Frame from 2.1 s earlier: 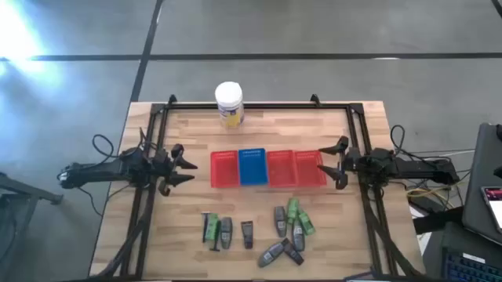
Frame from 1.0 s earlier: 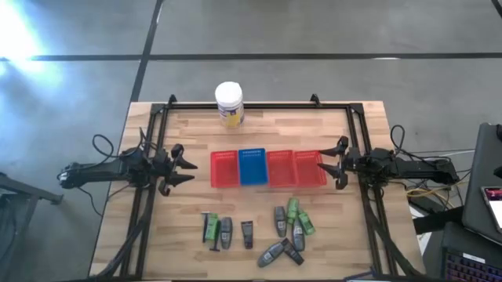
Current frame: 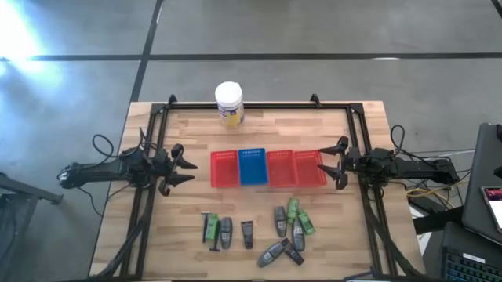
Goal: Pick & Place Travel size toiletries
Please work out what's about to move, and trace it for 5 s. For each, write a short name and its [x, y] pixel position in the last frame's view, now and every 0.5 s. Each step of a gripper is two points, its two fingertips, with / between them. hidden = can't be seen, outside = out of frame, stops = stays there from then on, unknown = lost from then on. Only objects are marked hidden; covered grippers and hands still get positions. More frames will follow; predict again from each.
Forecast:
green tube: [306, 222] [306, 222] [306, 222] [306, 222] [306, 222] [306, 222] [306, 222] [305, 220] [309, 203] [312, 177] [309, 169]
robot's right gripper: [317, 166]/[318, 151] [317, 167]/[318, 150] [319, 161]/[316, 156] [321, 158]/[316, 158] [316, 180]/[314, 183] [316, 222]/[327, 218] [306, 232]/[320, 224] [304, 226]/[315, 220] [306, 217]/[311, 214] [307, 173]/[313, 173] [307, 172]/[317, 171]

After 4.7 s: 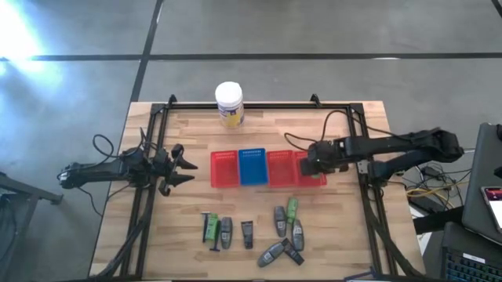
green tube: [313, 167] [306, 171] stops
green tube: [292, 210] [292, 210] [292, 210] [292, 210] [293, 211] [295, 204] [311, 168] stops
robot's right gripper: [309, 172]/[315, 171] [304, 173]/[316, 171] [299, 195]/[313, 194] [288, 207]/[302, 205] [289, 209]/[302, 206] [287, 201]/[293, 199] [307, 165]/[314, 163] [309, 165]/[321, 161] [302, 190]/[317, 186] [302, 216]/[319, 216] [293, 228]/[307, 227]

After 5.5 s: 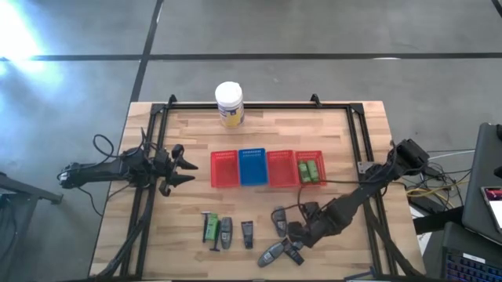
gray bottle: [301, 235] [301, 235] hidden [300, 234] [300, 233] [291, 205] [283, 172] [281, 163] hidden [282, 170] [282, 170]
gray bottle: [280, 222] [280, 222] [280, 222] [280, 222] [280, 222] [280, 222] [280, 222] [280, 222] [280, 222] [280, 222] [279, 211]
robot's right gripper: [299, 238]/[312, 236] [300, 241]/[316, 240] [291, 240]/[308, 243] [292, 239]/[305, 241] [291, 237]/[301, 238] [290, 214]/[300, 214] [273, 171]/[282, 170] [275, 171]/[286, 169] [272, 175]/[287, 171] [273, 208]/[290, 205] [273, 220]/[287, 216]

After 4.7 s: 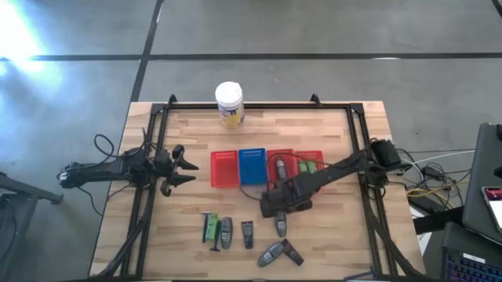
gray bottle: [280, 222] [279, 203] [277, 185] [276, 166] stops
robot's right gripper: [272, 215]/[288, 212] [275, 218]/[285, 215] [268, 176]/[277, 175] [268, 164]/[279, 162] [270, 191]/[280, 180] [280, 241]/[280, 223] [284, 266]/[272, 248] [277, 265]/[267, 248] [278, 262]/[269, 246] [277, 257]/[272, 247] [273, 221]/[278, 212]

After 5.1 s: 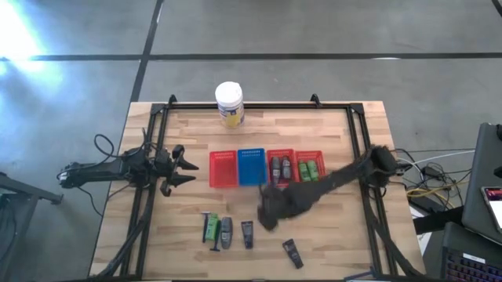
robot's right gripper: [271, 208]/[278, 200] [271, 172]/[281, 170] [270, 173]/[283, 173] [275, 189]/[291, 182] [281, 241]/[293, 232] [286, 261]/[300, 256] [287, 263]/[303, 255] [289, 259]/[300, 253] [286, 258]/[297, 253] [286, 253]/[299, 249] [292, 251]/[300, 248]

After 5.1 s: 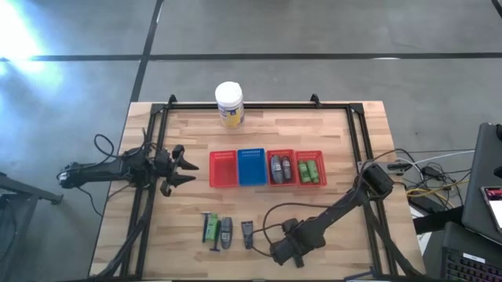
dark navy tube: [296, 253] hidden hidden hidden hidden hidden hidden [256, 161] [254, 159] [251, 158] [250, 157]
robot's left gripper: [198, 170]/[196, 178] [198, 170]/[196, 178] [192, 160]/[188, 167] [193, 156]/[188, 157] [205, 170]/[203, 177] [211, 172]/[213, 182] [232, 167]/[236, 175] [243, 166]/[249, 178] [246, 157]/[253, 170] [246, 151]/[254, 164] [247, 151]/[253, 161]
robot's right gripper: [292, 251]/[299, 249] [286, 244]/[289, 243] [278, 233]/[281, 233] [268, 223]/[271, 223] [265, 204]/[267, 204] [263, 167]/[265, 168] [263, 157]/[265, 157] [259, 152]/[261, 153] [254, 150]/[256, 151] stops

